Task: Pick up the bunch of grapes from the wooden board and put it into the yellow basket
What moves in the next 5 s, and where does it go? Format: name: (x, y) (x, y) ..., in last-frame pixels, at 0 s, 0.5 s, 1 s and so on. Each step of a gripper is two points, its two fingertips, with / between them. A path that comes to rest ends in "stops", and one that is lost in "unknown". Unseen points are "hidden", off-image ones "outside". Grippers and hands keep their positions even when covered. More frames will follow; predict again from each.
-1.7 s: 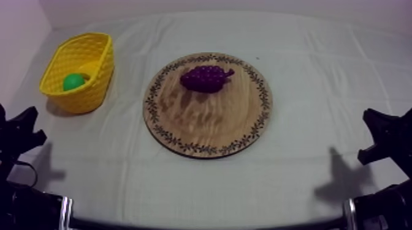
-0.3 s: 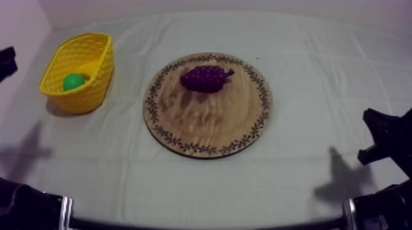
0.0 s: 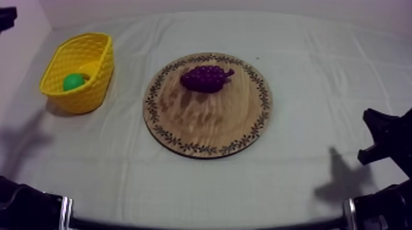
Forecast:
purple bunch of grapes: (205, 79) (205, 79) (205, 79) (205, 79) (205, 79) (205, 79) (205, 79) (205, 79) (205, 79) (200, 74) (188, 63)
robot's left gripper: (18, 17)/(18, 17) outside (147, 1)/(147, 1) (185, 32)/(185, 32) (187, 34)/(192, 41) (167, 34)/(181, 70) (175, 49)/(187, 85) (199, 73)/(210, 107) (206, 75)/(218, 108) (207, 79)/(217, 103) (198, 70)/(210, 91)

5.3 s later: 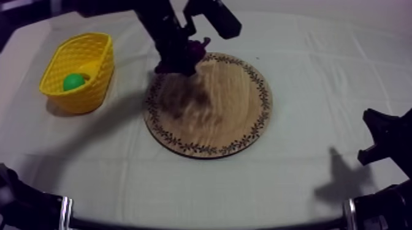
purple bunch of grapes: (182, 57) (136, 50) (90, 42) (56, 40) (67, 55) (79, 68) (87, 71) stops
robot's left gripper: (181, 60)/(194, 82) (116, 48)/(136, 66) (64, 25)/(87, 35) (50, 47)/(74, 51) (65, 59)/(89, 60) (59, 58)/(92, 59) (52, 49)/(83, 48) (38, 29)/(41, 29) (8, 51)/(8, 51) (16, 99)/(16, 99) (31, 117)/(31, 117)

